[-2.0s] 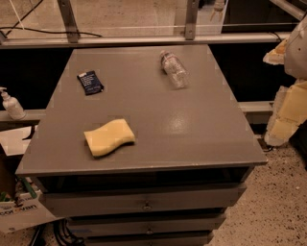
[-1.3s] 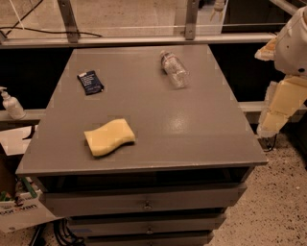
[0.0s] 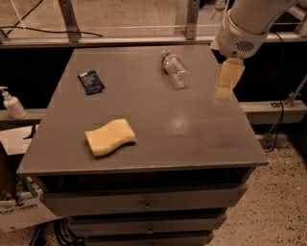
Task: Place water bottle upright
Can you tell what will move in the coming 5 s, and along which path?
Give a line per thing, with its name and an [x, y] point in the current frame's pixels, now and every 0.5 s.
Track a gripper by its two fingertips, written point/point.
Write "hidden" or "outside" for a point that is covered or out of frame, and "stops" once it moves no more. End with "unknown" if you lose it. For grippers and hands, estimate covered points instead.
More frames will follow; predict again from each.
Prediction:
robot gripper: [219, 102]/[212, 47] [206, 91]/[207, 43] [197, 83]/[205, 40] [190, 78]/[204, 39] [181, 77]/[203, 40] [169, 66]/[204, 45] [160, 52]/[205, 44] [152, 50]/[204, 43] [144, 47]/[202, 43] [143, 48]/[202, 45] [138, 53]/[194, 51]

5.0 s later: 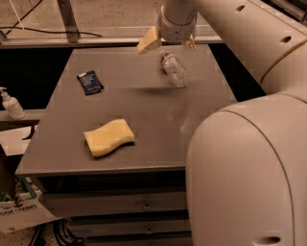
robot gripper: [138, 53]/[194, 51] [139, 54]/[194, 51] [141, 55]/[194, 51] [137, 54]/[190, 50] [135, 54]/[188, 49] [139, 55]/[190, 50] [143, 56]/[193, 50] [147, 59]/[196, 53] [153, 63]/[192, 57] [161, 66]/[186, 61] [163, 67]/[183, 63]

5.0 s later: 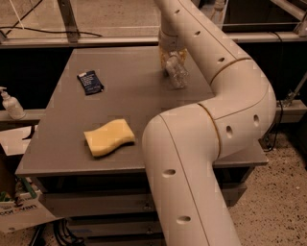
clear plastic water bottle: [175, 70] [170, 61] [166, 46] [162, 39] [162, 37] [162, 39] [167, 43] [168, 53] [166, 56] [168, 53] [173, 50]
robot gripper: [163, 67]/[183, 63] [158, 57]/[178, 54] [153, 41]/[173, 39] [148, 34]/[169, 33] [147, 32]/[168, 32] [148, 35]/[167, 35] [155, 38]/[171, 41] [156, 49]/[172, 51] [153, 50]/[168, 52] [156, 46]/[171, 48] [163, 43]/[175, 45]

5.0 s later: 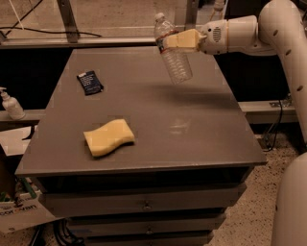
clear plastic water bottle: [173, 50] [177, 53] [175, 54] [177, 53] [182, 52] [189, 52] [196, 55] [193, 52] [196, 50] [202, 51] [207, 57]
robot gripper: [163, 43]/[175, 45] [168, 47]/[179, 48] [166, 48]/[177, 48] [171, 48]/[180, 46] [178, 48]/[186, 45] [187, 50]/[193, 44] [194, 55]/[200, 48] [190, 53]/[196, 46] [195, 51]/[201, 43] [201, 54]/[206, 44] [206, 60]/[211, 49]

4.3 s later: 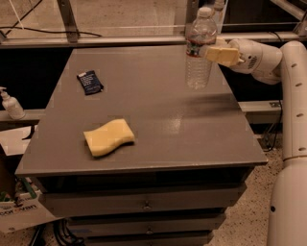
clear plastic water bottle: [201, 49] [205, 55] [209, 61] [212, 67] [210, 70] [208, 72] [205, 75] [204, 79] [204, 86] stops
robot gripper: [200, 51]/[205, 42] [204, 58]/[209, 48] [209, 64]/[214, 53] [211, 71]/[216, 58] [209, 74]/[213, 61] [207, 76]/[211, 63] [204, 79]/[208, 66] [204, 82]/[207, 69] [203, 91]/[206, 77] [204, 91]/[207, 77] [205, 92]/[209, 78]

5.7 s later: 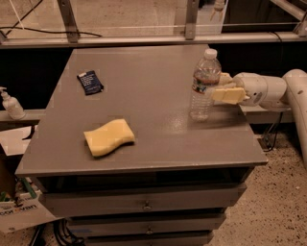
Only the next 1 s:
robot gripper: [205, 93]/[209, 78] [230, 111]/[213, 76] [235, 109]/[217, 72]

